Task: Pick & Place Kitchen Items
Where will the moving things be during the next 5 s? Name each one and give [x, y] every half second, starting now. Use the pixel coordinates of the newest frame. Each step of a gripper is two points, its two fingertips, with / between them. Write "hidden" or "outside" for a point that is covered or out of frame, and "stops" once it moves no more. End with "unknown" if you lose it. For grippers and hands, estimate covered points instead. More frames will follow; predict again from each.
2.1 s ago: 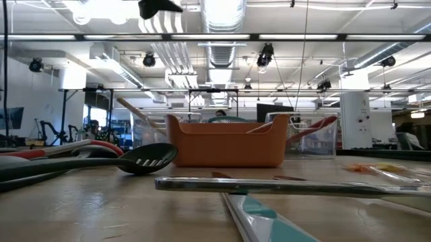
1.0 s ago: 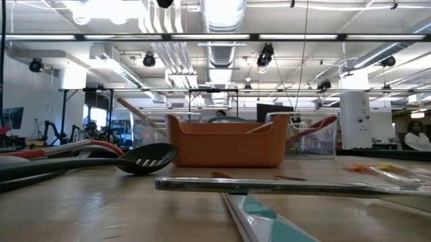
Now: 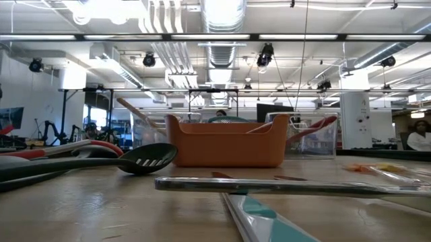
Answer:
red-handled metal utensil: [57, 151] [57, 151] [57, 151] [57, 151] [57, 151] [57, 151] [60, 142] [63, 128] [75, 51] hidden hidden
robot's left gripper: outside outside [106, 40]/[110, 27] [60, 85]/[72, 83] [61, 117]/[71, 119] [63, 143]/[74, 144] [66, 155]/[70, 155] [92, 127]/[96, 126] [109, 70]/[112, 69] outside outside
robot's right gripper: outside outside/[288, 1] outside outside outside outside outside outside outside outside outside

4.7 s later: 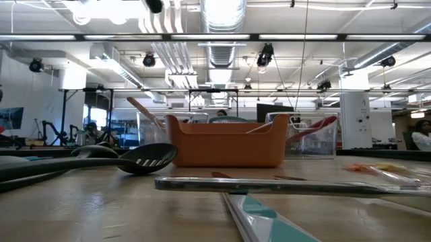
red-handled metal utensil: hidden hidden hidden hidden hidden hidden hidden [337, 37] [322, 80] [315, 108] [317, 114]
robot's left gripper: outside outside outside outside outside outside [188, 6]/outside [179, 4]/outside stops
robot's right gripper: outside outside outside outside outside outside outside [347, 35]/[349, 37] [330, 84]/[332, 85] [324, 115]/[327, 116] [315, 107]/[324, 111]

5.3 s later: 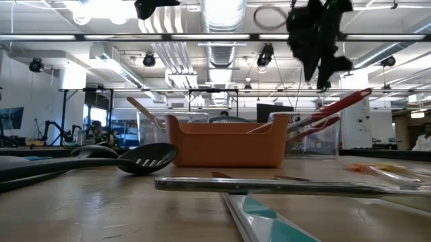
shiny steel utensil: [296, 188] [296, 188] [296, 188] [296, 188] [296, 188] [296, 188] [296, 188] [296, 188] [296, 188] [293, 122] [283, 36]
robot's left gripper: [177, 6]/outside [172, 13]/outside [171, 14]/outside outside outside [252, 7]/outside [273, 62]/[272, 26] [290, 141]/[292, 139] [282, 186]/[277, 203] [289, 189]/[288, 193] [291, 3]/outside
robot's right gripper: [307, 83]/[317, 89] [311, 21]/[319, 32] outside outside/[347, 5] outside outside outside outside outside outside outside

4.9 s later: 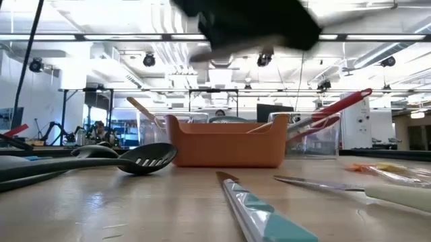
shiny steel utensil: [290, 35] [258, 39] [226, 43] [227, 73] [228, 103] [229, 133] [230, 135] stops
robot's left gripper: [297, 24]/[299, 17] outside [245, 47]/[246, 46] [235, 96]/[236, 94] [220, 121]/[221, 119] [219, 138]/[220, 136] [223, 105]/[227, 93] [182, 52]/[184, 39] [82, 81]/[84, 81] [35, 118]/[35, 121] [35, 122]/[41, 125]

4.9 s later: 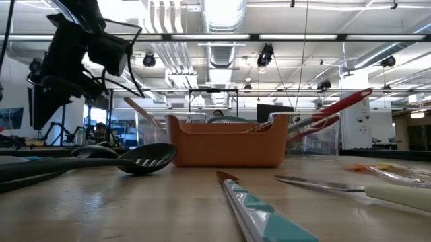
robot's left gripper: [33, 120]/[37, 123] [18, 145]/[30, 150] [3, 158]/[18, 162] [6, 160]/[13, 162] [24, 153]/[30, 154] [73, 149]/[73, 149] [70, 121]/[72, 119] [41, 128]/[40, 127] [24, 139]/[22, 140] [20, 154]/[17, 157] [41, 154]/[34, 157]

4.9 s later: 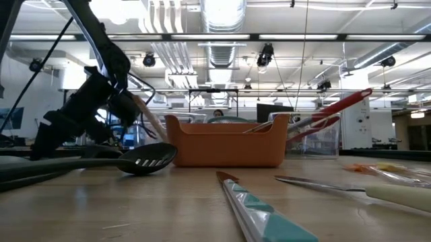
blue-handled metal utensil: [48, 159] [50, 159] [51, 159] [51, 159] [51, 159] [51, 159] [51, 159] [51, 159] [49, 158] [56, 151] [70, 143]
wooden spoon: [155, 124] [159, 123] [166, 123] [157, 124] stops
robot's left gripper: [40, 154]/[34, 156] [41, 155]/[40, 156] [70, 150]/[70, 150] [77, 138]/[76, 139] [65, 126]/[71, 127] [33, 138]/[43, 141] [15, 152]/[30, 156] [23, 151]/[38, 156] [18, 160]/[27, 163] [34, 154]/[36, 155] [69, 129]/[71, 128]

